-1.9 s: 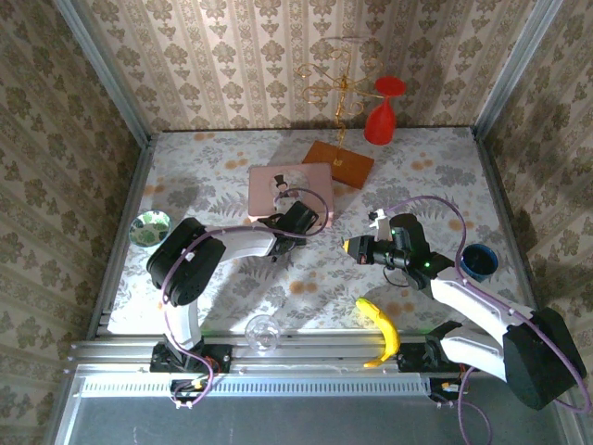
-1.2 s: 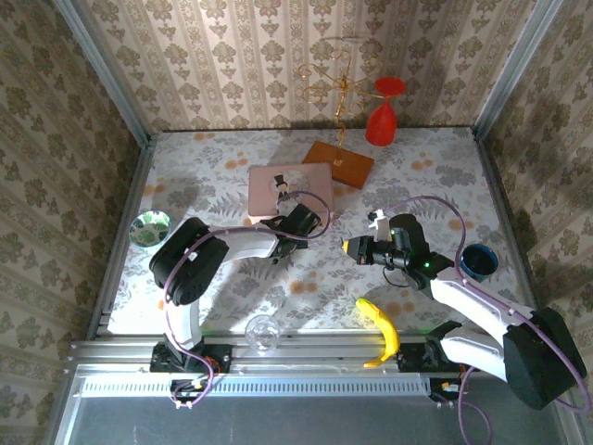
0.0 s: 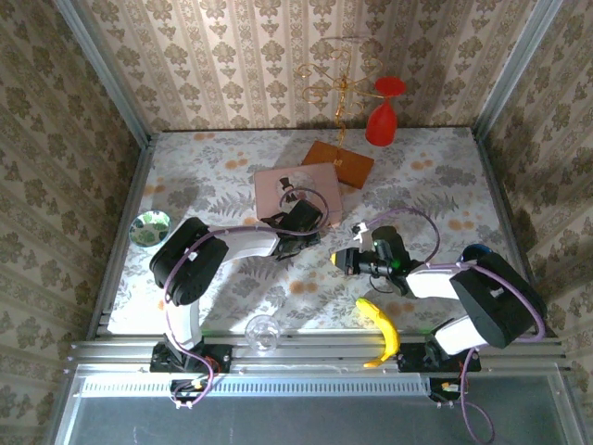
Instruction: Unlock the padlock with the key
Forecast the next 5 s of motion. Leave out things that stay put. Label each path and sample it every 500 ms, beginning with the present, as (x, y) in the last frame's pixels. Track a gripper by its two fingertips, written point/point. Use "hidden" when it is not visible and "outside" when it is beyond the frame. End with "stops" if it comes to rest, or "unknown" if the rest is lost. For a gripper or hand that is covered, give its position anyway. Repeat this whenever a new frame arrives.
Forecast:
small silver key: (328, 256) (320, 257) (318, 255) (317, 252) (317, 249) (317, 249) (319, 248) (320, 246) (320, 244) stops
robot's left gripper: (306, 236)/(313, 234) (310, 235)/(316, 233) (312, 236)/(319, 233) (312, 236)/(318, 233) (312, 236)/(318, 233) (312, 236)/(319, 233) (314, 235)/(320, 232) (314, 235)/(320, 231) (315, 234)/(320, 230) stops
robot's right gripper: (333, 257)/(333, 257) (324, 260)/(324, 260) (321, 257)/(321, 257) (321, 256)/(321, 256) (320, 253)/(320, 253) (321, 251)/(321, 251) (323, 249)/(323, 249) (325, 247)/(325, 247) (324, 244)/(324, 244) (320, 246)/(320, 246) (325, 242)/(325, 242)

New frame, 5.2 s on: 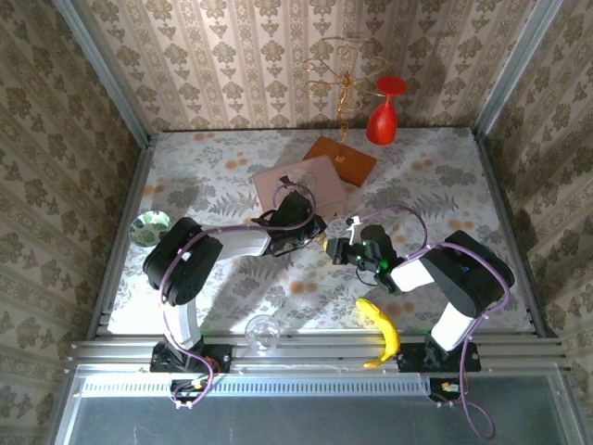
small silver key: (323, 240) (323, 240) (323, 239) (323, 239) (324, 239) (327, 243) (331, 246) (333, 249) (329, 247) hidden hidden
robot's left gripper: (318, 231)/(323, 227) (318, 231)/(323, 227) (318, 231)/(323, 227) (318, 231)/(323, 227) (319, 231)/(324, 227) (320, 231)/(325, 227) (319, 232)/(324, 229) (320, 232)/(326, 228) (317, 234)/(329, 226) (310, 240)/(333, 225) (302, 245)/(327, 231)
robot's right gripper: (326, 242)/(327, 242) (327, 241)/(327, 241) (326, 240)/(326, 240) (325, 238)/(325, 238) (327, 238)/(327, 238) (331, 225)/(331, 225) (346, 235)/(347, 235) (340, 248)/(345, 248) (336, 251)/(343, 251) (333, 252)/(339, 252) (334, 251)/(334, 251)

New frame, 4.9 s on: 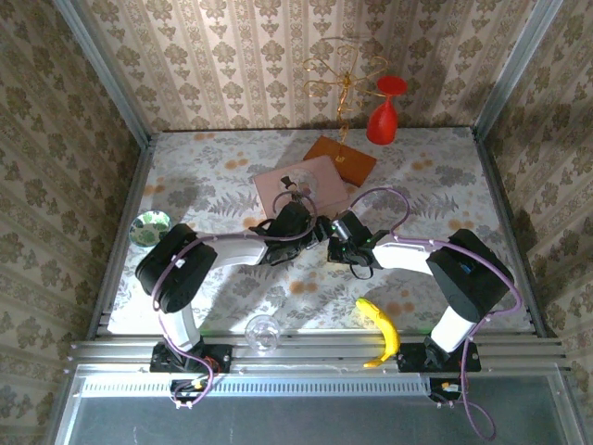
small silver key: hidden (329, 235) (328, 231) (322, 230) (322, 228) (320, 226) (314, 219) stops
robot's left gripper: (305, 243)/(329, 229) (291, 242)/(316, 229) (285, 222)/(301, 214) (308, 226)/(317, 224) (317, 224)/(322, 222) (324, 221)/(324, 221) (312, 209)/(312, 210) (312, 207)/(312, 207) (316, 206)/(316, 206) stops
robot's right gripper: (334, 251)/(335, 251) (332, 240)/(332, 240) (330, 233)/(330, 233) (325, 232)/(325, 232) (325, 233)/(325, 233) (326, 234)/(326, 234) (322, 241)/(344, 228) (328, 219)/(344, 210) (323, 224)/(326, 217) (319, 221)/(321, 216) (319, 220)/(320, 218)

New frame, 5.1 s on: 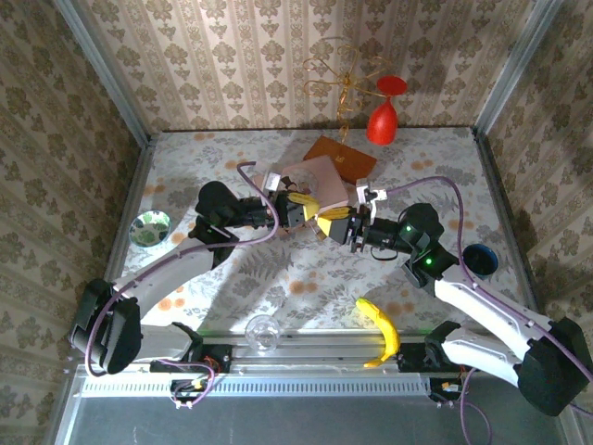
small silver key: (316, 216) (315, 216) (313, 216) (313, 216) (316, 215) (334, 225) (345, 239) (344, 251) (343, 256) (342, 254) (342, 251)
robot's left gripper: (319, 206)/(319, 206) (318, 205)/(318, 205) (320, 204)/(319, 204) (320, 203)/(320, 204) (314, 187)/(315, 204) (265, 193)/(293, 191) (292, 232)/(320, 228) (302, 234)/(323, 229) (306, 234)/(328, 229) (306, 228)/(323, 224) (306, 232)/(321, 229)
robot's right gripper: (319, 220)/(319, 218) (317, 219)/(318, 218) (316, 219)/(316, 217) (316, 217)/(316, 217) (320, 216)/(320, 216) (346, 226)/(347, 226) (348, 244)/(348, 244) (350, 252)/(351, 252) stops

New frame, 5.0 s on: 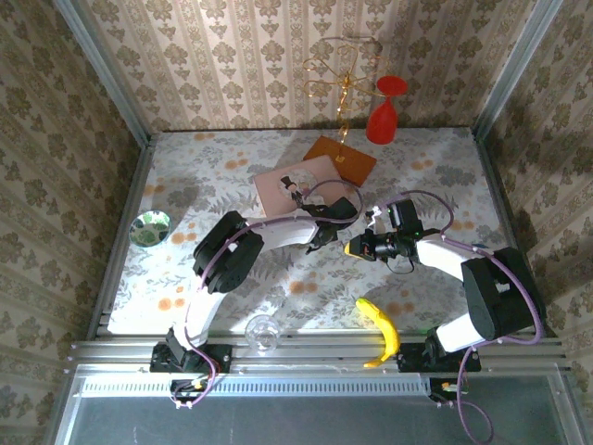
small silver key: (342, 251) (342, 251) (339, 258) (334, 254) (331, 250) stops
robot's left gripper: (306, 232)/(321, 229) (308, 231)/(319, 230) (312, 233)/(320, 232) (317, 237)/(325, 235) (322, 234)/(329, 232) stops
robot's right gripper: (346, 250)/(347, 250) (346, 250)/(346, 250) (343, 257)/(343, 257) (337, 257)/(337, 257) (335, 254)/(335, 254) (333, 252)/(333, 252) stops

